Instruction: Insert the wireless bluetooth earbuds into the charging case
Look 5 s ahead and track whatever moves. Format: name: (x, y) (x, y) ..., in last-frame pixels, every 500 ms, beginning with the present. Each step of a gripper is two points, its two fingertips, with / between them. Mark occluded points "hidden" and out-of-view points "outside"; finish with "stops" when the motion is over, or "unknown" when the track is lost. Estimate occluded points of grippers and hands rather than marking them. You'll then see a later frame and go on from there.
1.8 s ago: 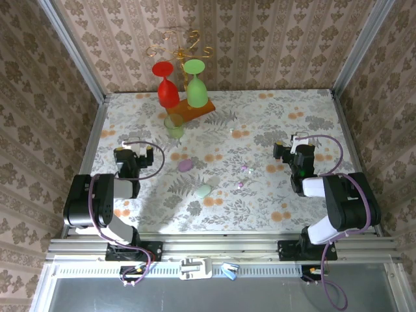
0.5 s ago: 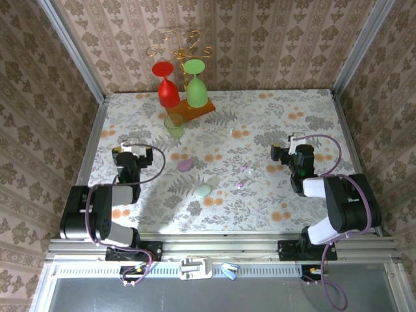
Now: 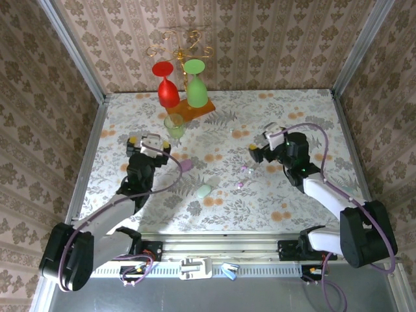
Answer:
mint green charging case: (203, 190) (203, 190) (203, 190) (203, 190) (209, 180) (217, 172) (221, 170) (226, 168) stops
robot's left gripper: (137, 138)/(162, 142) (145, 146)/(170, 151) (135, 151)/(160, 152) (135, 153)/(160, 155) (143, 153)/(167, 157) (196, 158)/(208, 177) (222, 159)/(227, 179) (225, 162)/(228, 178) (226, 166)/(227, 177) stops
robot's right gripper: (251, 144)/(271, 131) (217, 186)/(217, 162) (209, 196)/(206, 178) (208, 196)/(205, 186) (211, 192)/(210, 184) (227, 169)/(228, 160) (226, 172)/(227, 164) (228, 175)/(229, 167) stops

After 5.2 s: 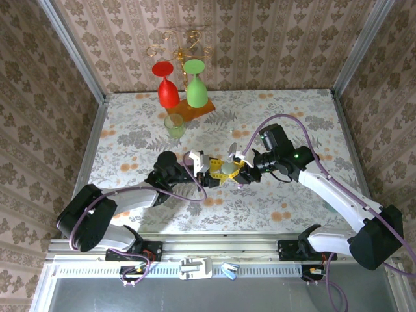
mint green charging case: (229, 168) (229, 168) (227, 166) (225, 165) (224, 164) (224, 165) (224, 165) (224, 165) (223, 164) stops
robot's left gripper: (226, 167)/(227, 175) (226, 167)/(227, 175) (223, 165)/(224, 172) (222, 164)/(223, 172) (221, 164)/(222, 171) (221, 166)/(222, 174) (221, 167)/(222, 174) (221, 165)/(222, 175) stops
robot's right gripper: (230, 176)/(232, 168) (229, 178)/(231, 166) (229, 175)/(232, 159) (228, 171)/(232, 156) (229, 166)/(234, 151) (230, 160)/(237, 145) (229, 162)/(230, 158) (230, 159)/(230, 158) (228, 157)/(228, 156) stops

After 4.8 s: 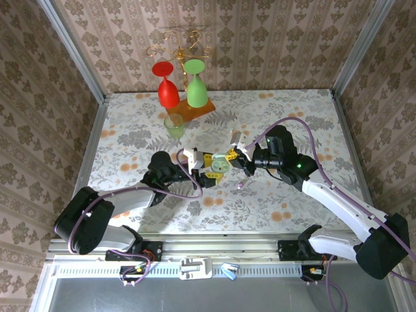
mint green charging case: (220, 163) (220, 163) (220, 163) (220, 162) (214, 154) (212, 152) (211, 151) stops
robot's left gripper: (221, 162)/(223, 174) (221, 162)/(223, 174) (222, 163)/(223, 172) (222, 162)/(223, 171) (215, 154)/(217, 162) (213, 152)/(216, 160) (212, 151)/(214, 159) stops
robot's right gripper: (226, 157)/(226, 156) (226, 157)/(226, 156) (225, 156)/(226, 156) (224, 163)/(230, 148) (243, 153)/(261, 143) (254, 161)/(268, 165) (248, 168)/(257, 173) (244, 163)/(250, 166) (246, 163)/(253, 165) (248, 164)/(253, 163) (245, 166)/(249, 165)

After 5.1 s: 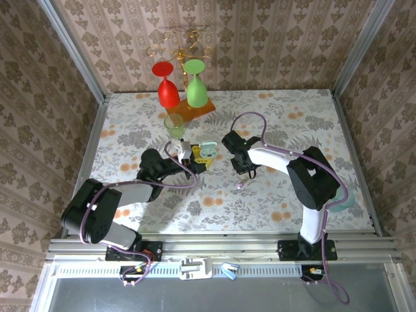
mint green charging case: (209, 150) (209, 150) (208, 150) (207, 150) (207, 150) (207, 150) (207, 150) (211, 147) (213, 144) stops
mint green earbud: hidden hidden hidden (242, 169) (236, 164) (233, 159) (233, 158) (222, 150) (214, 146) stops
robot's left gripper: (210, 151)/(212, 158) (210, 151)/(212, 158) (210, 151)/(212, 158) (209, 150)/(211, 158) (209, 151)/(212, 158) (209, 151)/(212, 158) (209, 151)/(212, 158) (211, 149)/(214, 156) (214, 143)/(217, 150) stops
robot's right gripper: (245, 167)/(249, 165) (246, 168)/(249, 167) (245, 167)/(247, 167) (244, 166)/(246, 166) (237, 160)/(238, 160) (235, 155)/(236, 156) (235, 154)/(235, 155) (227, 150)/(228, 151) (216, 144)/(217, 145) stops

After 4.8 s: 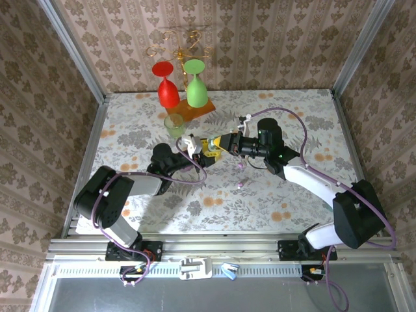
robot's right gripper: (215, 142)/(215, 142) (214, 145)/(215, 145) (218, 144)/(221, 146) (221, 141)/(226, 142) (219, 140)/(224, 141) (217, 142)/(222, 143) (212, 143)/(217, 143) (212, 145)/(217, 145) (218, 142)/(224, 142) stops

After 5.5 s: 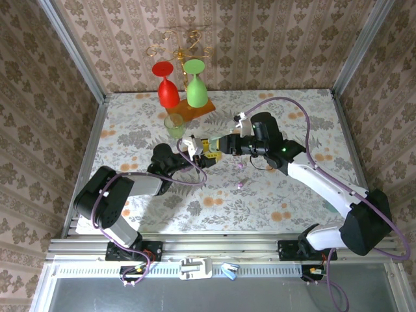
mint green charging case: (216, 144) (215, 144) (214, 145) (214, 146) (213, 147) (213, 147) (213, 147) (212, 146) (211, 146) (208, 146) (205, 145)
mint green earbud: (214, 146) (213, 147) (212, 148) (211, 149) (210, 150) (210, 150) (210, 150) (209, 150) (208, 150) (206, 149) (203, 148)
robot's left gripper: (218, 145)/(221, 152) (218, 145)/(221, 152) (216, 145)/(219, 153) (215, 145)/(218, 153) (214, 147)/(217, 154) (214, 147)/(217, 154) (214, 147)/(217, 154) (213, 146)/(217, 154) (212, 147)/(216, 154) (212, 146)/(216, 153) (206, 145)/(210, 152)
robot's right gripper: (217, 143)/(222, 143) (217, 144)/(223, 143) (215, 145)/(221, 143) (215, 145)/(221, 143) (214, 146)/(221, 144) (214, 147)/(219, 145) (216, 146)/(220, 144) (214, 145)/(219, 143) (214, 146)/(216, 145) (216, 145)/(219, 144) (235, 151)/(237, 151)

